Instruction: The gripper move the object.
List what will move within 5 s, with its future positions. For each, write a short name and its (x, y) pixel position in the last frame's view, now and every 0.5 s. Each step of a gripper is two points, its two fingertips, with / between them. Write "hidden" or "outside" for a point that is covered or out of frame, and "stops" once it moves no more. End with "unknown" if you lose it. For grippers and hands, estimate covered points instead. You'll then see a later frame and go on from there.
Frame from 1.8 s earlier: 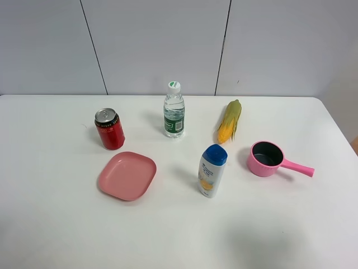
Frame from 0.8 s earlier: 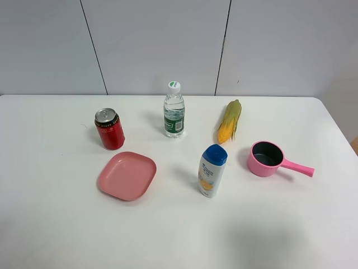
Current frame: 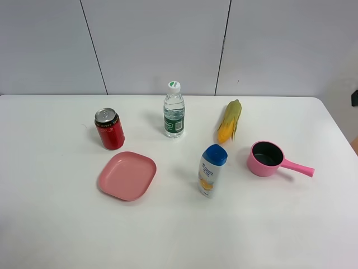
pink saucepan: (274, 160) (274, 160) (274, 160) (274, 160) (274, 160) (274, 160) (274, 160) (276, 155) (282, 144) (287, 133) (285, 93)
black robot gripper: (353, 106)/(357, 113) (320, 115)/(338, 122) (286, 124)/(319, 132) (261, 135)/(302, 141) (248, 149)/(288, 150) (234, 163)/(275, 159) (238, 165)/(265, 160) (244, 161)/(261, 156) (251, 150)/(263, 146) (258, 140)/(265, 136) (254, 103)/(260, 99)

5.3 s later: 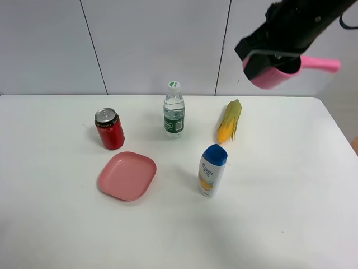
pink saucepan: (282, 67) (213, 99) (143, 131) (138, 145) (134, 160) (132, 162) (130, 164) stops
black robot gripper: (249, 78)/(256, 75) (186, 117)/(192, 112) (123, 155)/(128, 149) (120, 167)/(124, 161) (115, 180)/(120, 174) (110, 190)/(124, 172) (105, 199)/(127, 170) (107, 170)/(131, 143) (144, 78)/(160, 67) (224, 28)/(247, 16) (328, 15)/(343, 8)

